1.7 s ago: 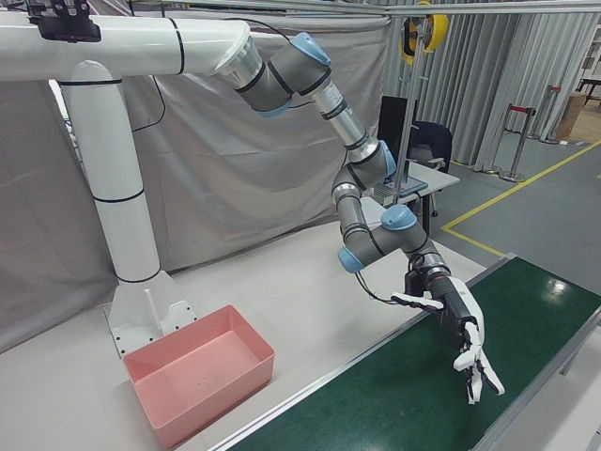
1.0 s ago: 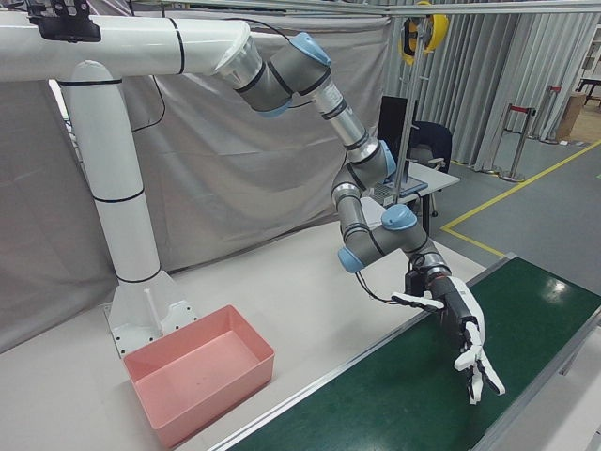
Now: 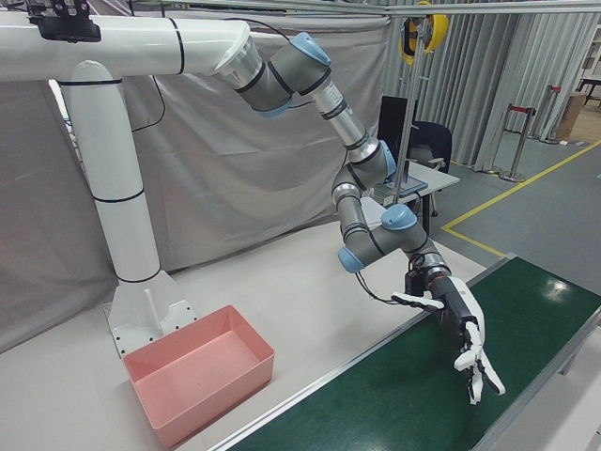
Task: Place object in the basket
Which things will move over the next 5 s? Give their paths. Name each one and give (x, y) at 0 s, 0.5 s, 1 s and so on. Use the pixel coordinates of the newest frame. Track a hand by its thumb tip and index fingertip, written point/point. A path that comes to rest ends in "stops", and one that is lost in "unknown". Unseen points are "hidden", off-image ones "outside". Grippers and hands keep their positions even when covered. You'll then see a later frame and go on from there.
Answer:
five-fingered robot hand: (392, 297)/(457, 367) (392, 297)/(457, 367) (392, 297)/(456, 367) (392, 297)/(457, 368) (392, 297)/(457, 368) (392, 297)/(457, 368) (392, 297)/(457, 368) (392, 297)/(456, 368) (389, 298)/(453, 371) (386, 300)/(450, 373) (384, 301)/(446, 376)

